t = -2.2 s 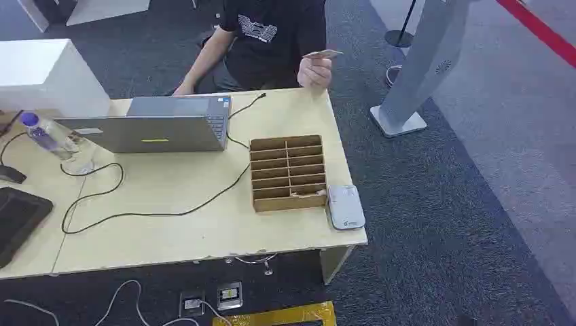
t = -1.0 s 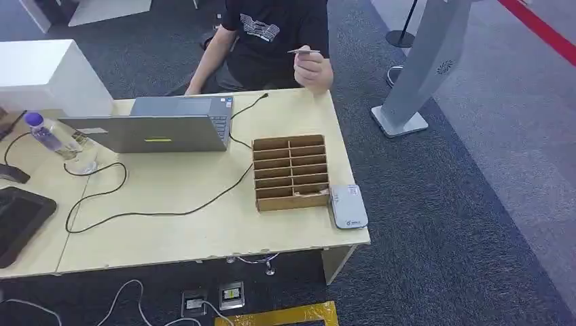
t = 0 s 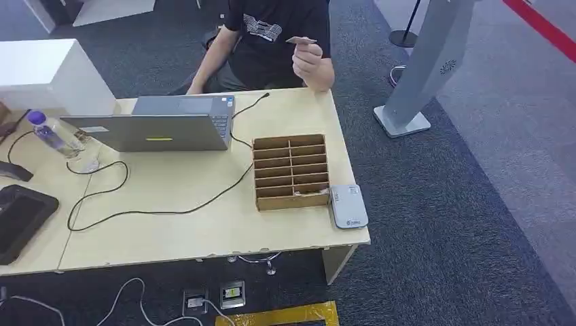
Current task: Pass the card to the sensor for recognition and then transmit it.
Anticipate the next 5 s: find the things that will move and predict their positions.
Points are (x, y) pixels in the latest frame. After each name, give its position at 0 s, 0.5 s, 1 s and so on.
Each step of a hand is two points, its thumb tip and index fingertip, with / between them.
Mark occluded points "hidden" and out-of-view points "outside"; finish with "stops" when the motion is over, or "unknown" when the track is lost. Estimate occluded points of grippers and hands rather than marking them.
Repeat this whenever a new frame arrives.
tan printed card: (301, 41) (302, 39) (309, 36) (314, 47) (370, 91) (382, 103) (387, 104) hidden hidden hidden hidden
gray five-fingered robot hand: outside outside outside (402, 62)/(394, 34) (381, 96)/(379, 63) (383, 107)/(379, 78) (389, 108)/(387, 94) (390, 116)/(388, 107) (390, 132)/(389, 124) (389, 168)/(390, 161) (379, 185)/(380, 178)
human hand on the right: (303, 40)/(298, 46) (303, 41)/(298, 46) (305, 41)/(301, 45) (313, 50)/(308, 54) (365, 86)/(370, 94) (380, 99)/(380, 108) (383, 102)/(380, 113) (304, 73)/(302, 83) (228, 48)/(227, 57) (239, 67)/(237, 77) (239, 70)/(236, 81)

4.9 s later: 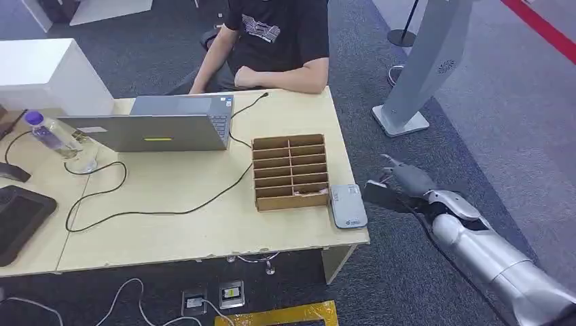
tan printed card: hidden hidden hidden (373, 194) (370, 173) (358, 133) (335, 114) (315, 113) (308, 113) (280, 93) (275, 119)
gray five-fingered robot hand: (380, 184)/(382, 177) (375, 189)/(375, 181) (371, 194)/(368, 185) (371, 197)/(368, 186) (369, 176)/(364, 166) (359, 139)/(350, 126) (338, 122)/(328, 105) (317, 121)/(310, 104) (305, 123)/(303, 106) (310, 135)/(308, 95) (352, 159)/(362, 115)
human hand on the right: (239, 70)/(236, 81) (239, 71)/(236, 82) (239, 72)/(236, 83) (239, 73)/(236, 84) (237, 61)/(233, 70) (246, 53)/(243, 62) (270, 74)/(276, 85) (288, 95)/(302, 108) (293, 97)/(303, 109) (279, 88)/(277, 93) (276, 111)/(275, 119)

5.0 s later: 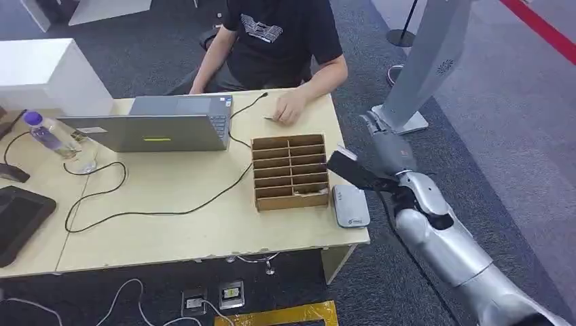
gray five-fingered robot hand: (352, 159)/(362, 115) (358, 204)/(369, 150) (337, 219)/(345, 166) (322, 216)/(328, 164) (315, 212)/(318, 160) (309, 211)/(311, 161) (305, 213)/(306, 165) (303, 214)/(304, 166) (303, 214)/(301, 168) (303, 214)/(298, 169) (305, 211)/(300, 175)

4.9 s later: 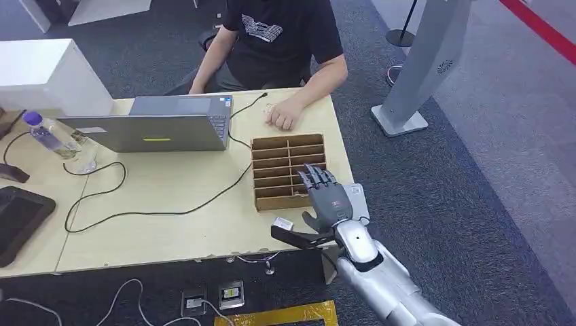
pale printed card: (310, 194) (310, 199) (311, 201) hidden (347, 74) (332, 77) (321, 104) (294, 100) (271, 104) (265, 105) (264, 104)
gray five-fingered robot hand: (305, 213)/(300, 172) (307, 206)/(304, 188) (308, 204)/(305, 195) (319, 173)/(315, 163) (356, 79)/(352, 66) (342, 80)/(335, 70) (324, 113)/(320, 99) (326, 125)/(320, 88) (347, 116)/(351, 65) (468, 104)/(487, 50) outside
human hand on the right: (269, 113)/(266, 122) (269, 113)/(266, 122) (269, 113)/(266, 122) (270, 111)/(266, 119) (273, 105)/(267, 111) (296, 62)/(321, 96) (310, 93)/(320, 107) (288, 93)/(289, 102) (271, 97)/(267, 104) (267, 99)/(260, 106) (265, 98)/(259, 104)

